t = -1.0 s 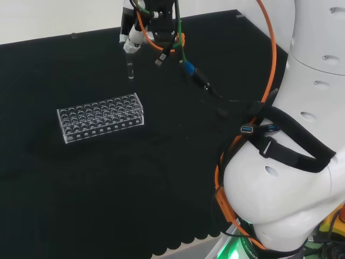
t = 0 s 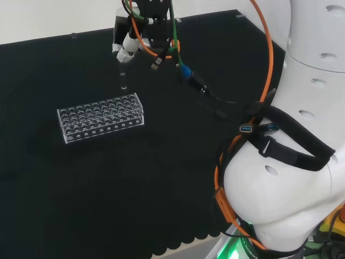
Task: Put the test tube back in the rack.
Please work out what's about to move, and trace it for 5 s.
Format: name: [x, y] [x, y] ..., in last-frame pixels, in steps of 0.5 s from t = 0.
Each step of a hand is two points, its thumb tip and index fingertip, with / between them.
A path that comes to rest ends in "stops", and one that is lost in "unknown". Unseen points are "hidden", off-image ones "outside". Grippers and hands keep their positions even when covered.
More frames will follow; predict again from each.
clear test tube: [123, 70] [123, 75] [123, 80] [123, 82] [125, 81] [126, 83] [125, 84] [125, 84] [125, 85] stops
five-fingered robot hand: [122, 59]/[118, 52] [123, 65]/[118, 58] [123, 70]/[118, 64] [123, 72]/[118, 65] [125, 71]/[120, 65] [126, 72]/[121, 66] [125, 73]/[120, 67] [124, 73]/[120, 67] [125, 74]/[120, 68] stops

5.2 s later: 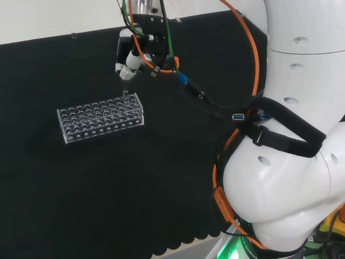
clear test tube: [126, 87] [126, 89] [125, 91] [126, 92] [127, 95] [127, 96] [127, 98] [127, 99] stops
five-fingered robot hand: [125, 77]/[120, 71] [125, 79]/[120, 72] [124, 80]/[120, 74] [126, 82]/[121, 76] [128, 84]/[124, 78] [128, 86]/[123, 80] [128, 88]/[123, 82] [127, 91]/[122, 85] [125, 93]/[120, 87] [122, 93]/[114, 81] [121, 87]/[110, 71]

